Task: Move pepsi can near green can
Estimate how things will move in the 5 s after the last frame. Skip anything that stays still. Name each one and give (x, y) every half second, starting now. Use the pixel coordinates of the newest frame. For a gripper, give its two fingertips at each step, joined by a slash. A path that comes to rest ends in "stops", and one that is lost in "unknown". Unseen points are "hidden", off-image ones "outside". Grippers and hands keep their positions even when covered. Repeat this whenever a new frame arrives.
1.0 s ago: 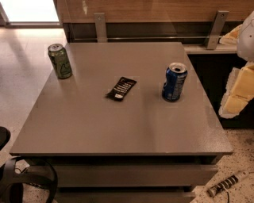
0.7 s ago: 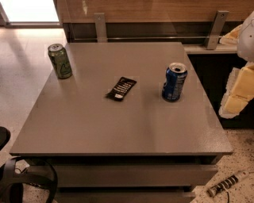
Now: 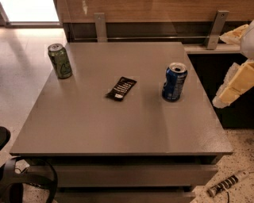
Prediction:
blue pepsi can: (175, 82) (175, 82) (175, 82) (175, 82) (175, 82) (175, 82) (175, 82) (174, 82) (174, 82) (173, 82) (167, 74)
robot gripper: (216, 104)/(221, 38) (211, 101)/(220, 44) (202, 102)/(215, 52) (193, 104)/(209, 57) (189, 104)/(207, 58) (185, 103)/(203, 58) (177, 102)/(194, 59) (169, 98)/(185, 63) (165, 87)/(176, 72) (164, 87)/(174, 72) (158, 78)/(168, 63)

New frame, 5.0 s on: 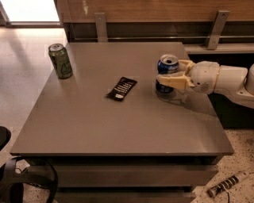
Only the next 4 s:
blue pepsi can: (167, 74) (146, 58) (119, 47) (95, 49) (83, 54) (79, 58) (80, 59) stops
robot gripper: (158, 78)/(168, 63) (136, 62)/(147, 48) (108, 52)/(120, 37) (84, 53)/(96, 39) (73, 58)/(85, 44) (70, 62)/(81, 48) (71, 63)/(82, 50) stops

